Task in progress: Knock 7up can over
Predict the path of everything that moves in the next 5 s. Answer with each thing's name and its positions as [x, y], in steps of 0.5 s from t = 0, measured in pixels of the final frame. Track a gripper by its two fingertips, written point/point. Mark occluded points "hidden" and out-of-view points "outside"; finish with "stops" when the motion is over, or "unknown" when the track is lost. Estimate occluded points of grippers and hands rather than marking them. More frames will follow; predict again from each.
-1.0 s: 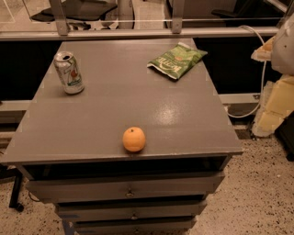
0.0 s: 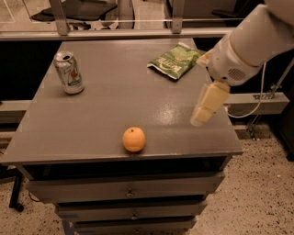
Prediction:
silver and green 7up can: [69, 73] [69, 73] [69, 73] [69, 73] [69, 73] [69, 73] [71, 72] [72, 61] [79, 52] [97, 64] [113, 77]
robot gripper with yellow fingers: [196, 123]/[198, 62] [148, 116]/[156, 63] [109, 111]/[121, 63] [78, 104]/[94, 61] [63, 96]/[80, 59] [54, 88]/[68, 59] [57, 78]/[64, 62] [59, 68]/[65, 54] [68, 63]/[73, 49] [92, 78]/[94, 62] [113, 92]/[113, 76]

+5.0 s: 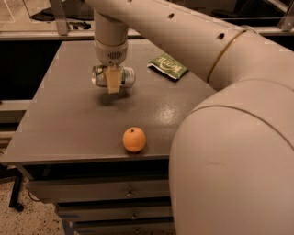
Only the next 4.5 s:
silver and green 7up can: [113, 77] [119, 86] [121, 89] [122, 90] stops
robot gripper with yellow fingers: [113, 92]/[113, 76] [120, 101]/[116, 84] [124, 107]/[117, 84] [127, 110]/[116, 81] [132, 113]/[114, 71] [135, 113]/[116, 69] [137, 112]/[119, 68] [145, 102]/[130, 60] [153, 93]/[141, 52] [165, 85]/[152, 40]

